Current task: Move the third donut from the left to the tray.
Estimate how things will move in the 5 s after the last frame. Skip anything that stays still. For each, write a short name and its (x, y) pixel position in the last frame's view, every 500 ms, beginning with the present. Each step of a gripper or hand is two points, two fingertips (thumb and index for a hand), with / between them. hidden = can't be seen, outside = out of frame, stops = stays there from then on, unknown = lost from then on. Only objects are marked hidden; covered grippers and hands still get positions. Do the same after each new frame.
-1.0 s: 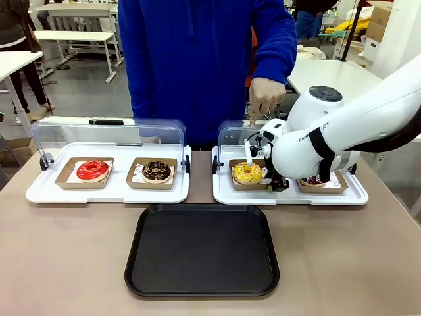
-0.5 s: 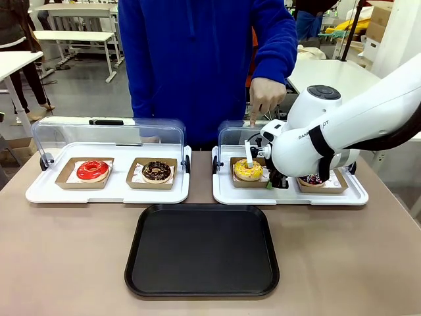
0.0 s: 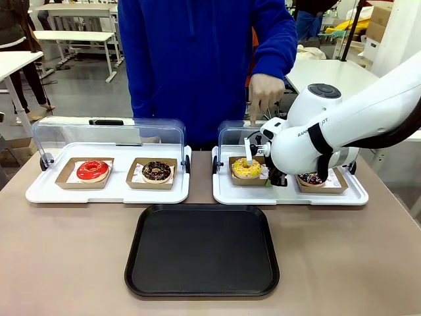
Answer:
yellow sprinkled donut in cardboard box: (249, 170) (251, 155) (242, 159) (229, 177) (215, 195) (202, 213) (203, 221) (203, 230) (205, 230) stops
human hand on the right: (251, 103)/(252, 125) (243, 122)/(247, 133) (246, 138)/(251, 148) outside outside outside outside outside outside outside outside
robot's right gripper: (268, 185)/(268, 185) (270, 172)/(270, 172) (262, 177)/(262, 177) (252, 190)/(252, 191) (236, 212)/(236, 212) (225, 233)/(225, 233) (224, 241)/(224, 242) (226, 248)/(226, 252) (228, 244)/(230, 259) (229, 221)/(233, 250) (234, 209)/(237, 243)

